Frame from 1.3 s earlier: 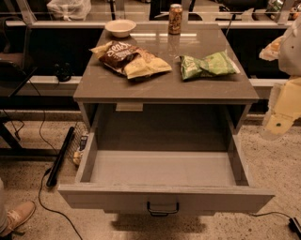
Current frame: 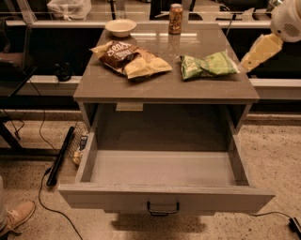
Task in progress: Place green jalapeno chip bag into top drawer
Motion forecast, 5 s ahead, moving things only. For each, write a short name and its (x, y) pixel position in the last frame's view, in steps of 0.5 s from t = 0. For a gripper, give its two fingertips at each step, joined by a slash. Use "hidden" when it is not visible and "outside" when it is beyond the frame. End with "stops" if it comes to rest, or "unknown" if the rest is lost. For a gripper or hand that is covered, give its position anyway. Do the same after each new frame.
green jalapeno chip bag: (208, 66) (208, 66) (208, 66) (208, 66) (208, 66) (208, 66) (209, 66) (214, 61) (225, 53) (224, 61) (222, 82)
robot gripper with yellow fingers: (240, 70)/(246, 54) (238, 68)/(244, 54) (226, 68)/(233, 53) (212, 70)/(219, 55) (202, 75)/(209, 60) (200, 77)/(208, 62) (205, 75)/(209, 65) (217, 66)/(220, 59) (233, 56)/(235, 51) (232, 64)/(234, 58) (232, 83)/(235, 77)

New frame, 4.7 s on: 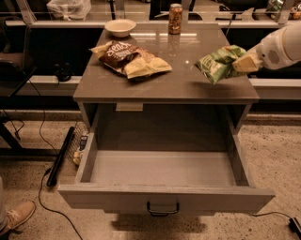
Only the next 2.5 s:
green jalapeno chip bag: (224, 64) (218, 90) (208, 114) (201, 121) (188, 131) (177, 137)
robot gripper with yellow fingers: (231, 67)/(234, 61) (229, 91)/(231, 85) (219, 114)/(221, 108) (212, 120)/(214, 114) (198, 130)/(200, 125) (186, 137)/(188, 131)

